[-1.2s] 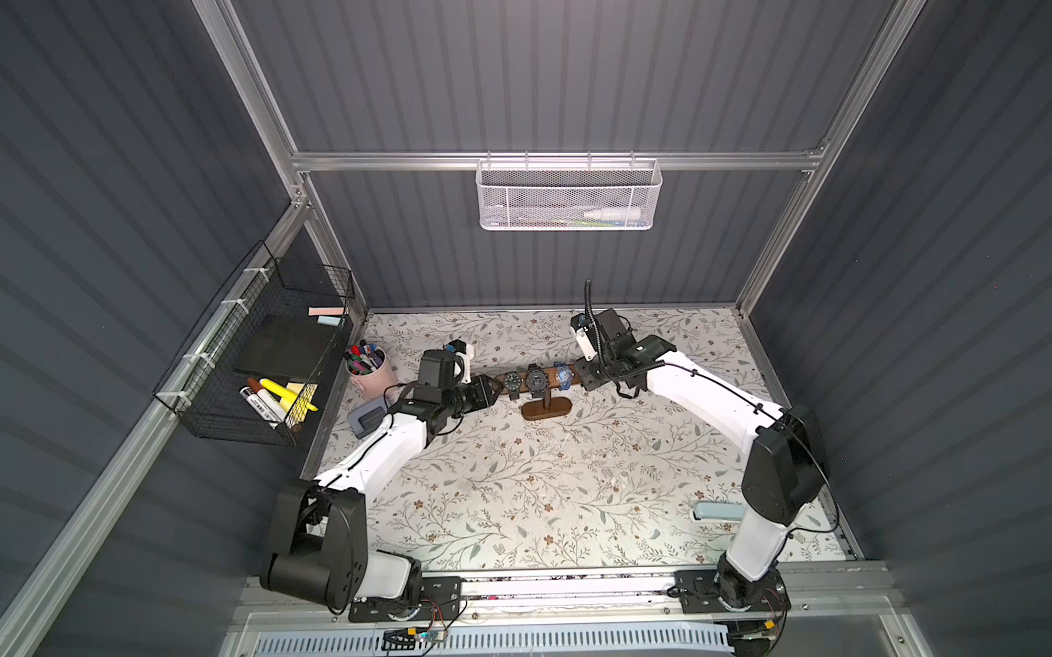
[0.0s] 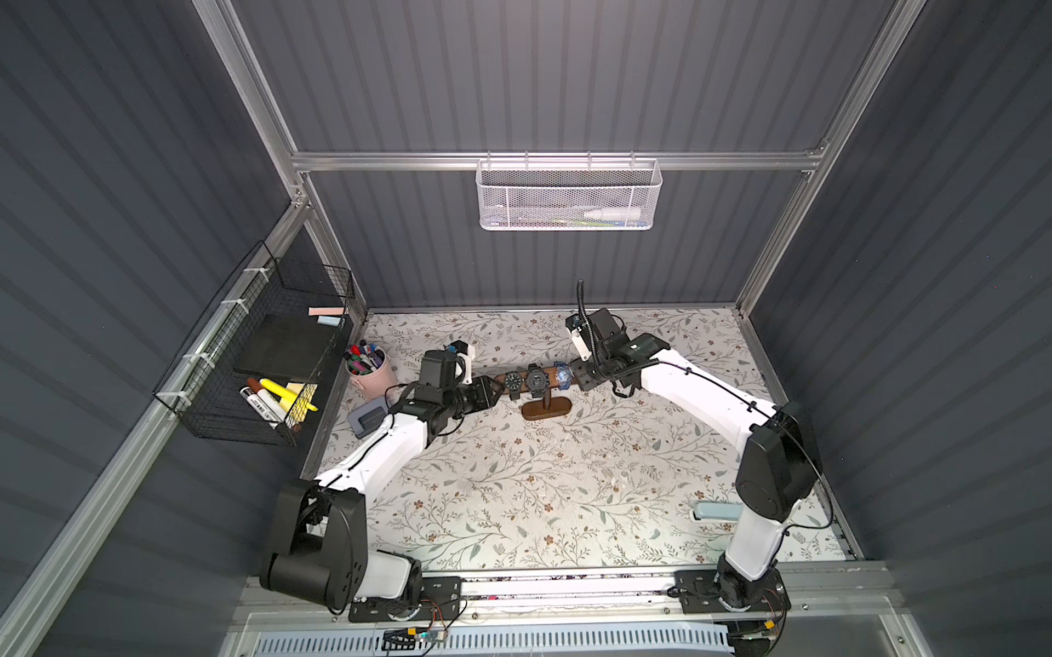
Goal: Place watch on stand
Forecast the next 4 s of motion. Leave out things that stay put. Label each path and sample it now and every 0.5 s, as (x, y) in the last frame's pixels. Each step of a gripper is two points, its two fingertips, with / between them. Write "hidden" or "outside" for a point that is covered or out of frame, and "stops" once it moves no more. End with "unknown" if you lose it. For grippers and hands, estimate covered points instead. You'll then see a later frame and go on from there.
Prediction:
robot's left gripper: (493, 391)/(504, 388) (493, 392)/(504, 389) (467, 396)/(502, 388) (418, 417)/(459, 403) (403, 425)/(444, 413) (406, 413)/(445, 404) (407, 405)/(445, 399) stops
robot's right gripper: (574, 374)/(595, 363) (578, 368)/(605, 354) (621, 380)/(665, 366) (673, 409)/(720, 411) (708, 394)/(757, 408) (691, 410)/(732, 421) (677, 393)/(715, 399) stops

